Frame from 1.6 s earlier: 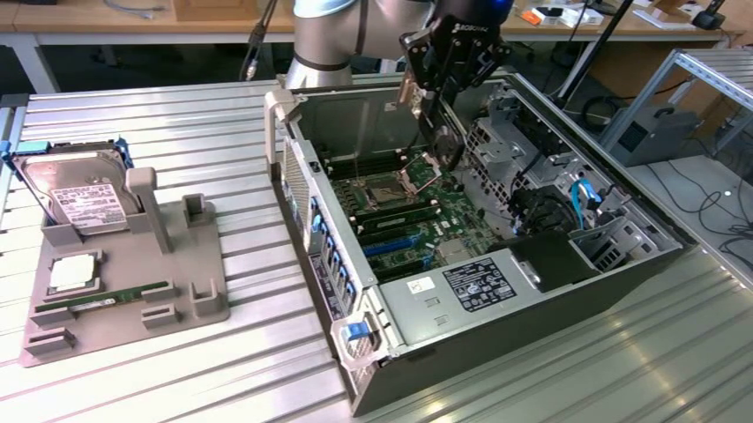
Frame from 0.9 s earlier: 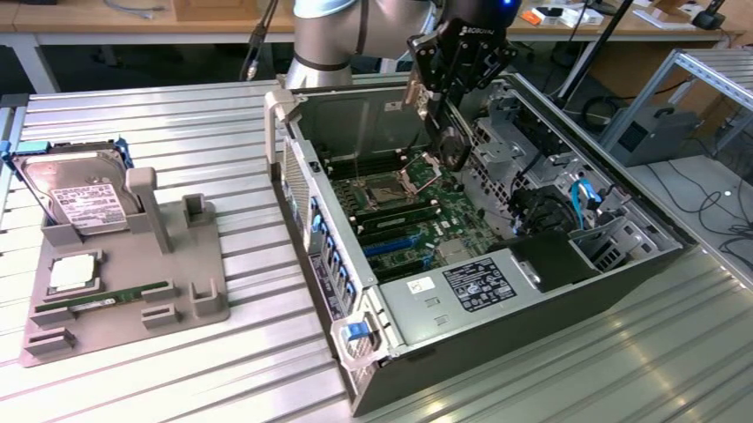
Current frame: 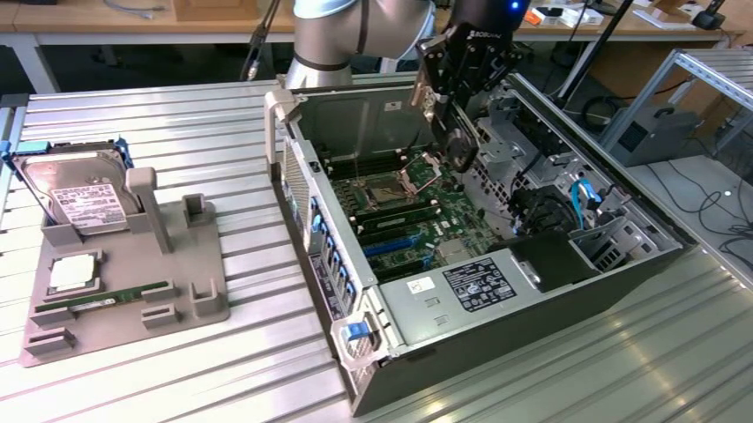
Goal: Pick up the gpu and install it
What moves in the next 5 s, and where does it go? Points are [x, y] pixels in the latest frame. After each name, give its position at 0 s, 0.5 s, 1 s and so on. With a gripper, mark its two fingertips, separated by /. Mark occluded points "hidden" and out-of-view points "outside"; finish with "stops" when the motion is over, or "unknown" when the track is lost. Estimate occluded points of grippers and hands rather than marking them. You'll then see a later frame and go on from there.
graphics card with black cooler: [451, 129] [454, 131] [456, 133] [456, 135] [457, 137] [458, 140] [454, 147] stops
gripper: [455, 115]/[444, 115] [459, 116]/[447, 117] [462, 117]/[450, 118] [464, 119]/[453, 120] [464, 121]/[453, 122] [462, 125]/[452, 126] [460, 131]/[449, 132] stops

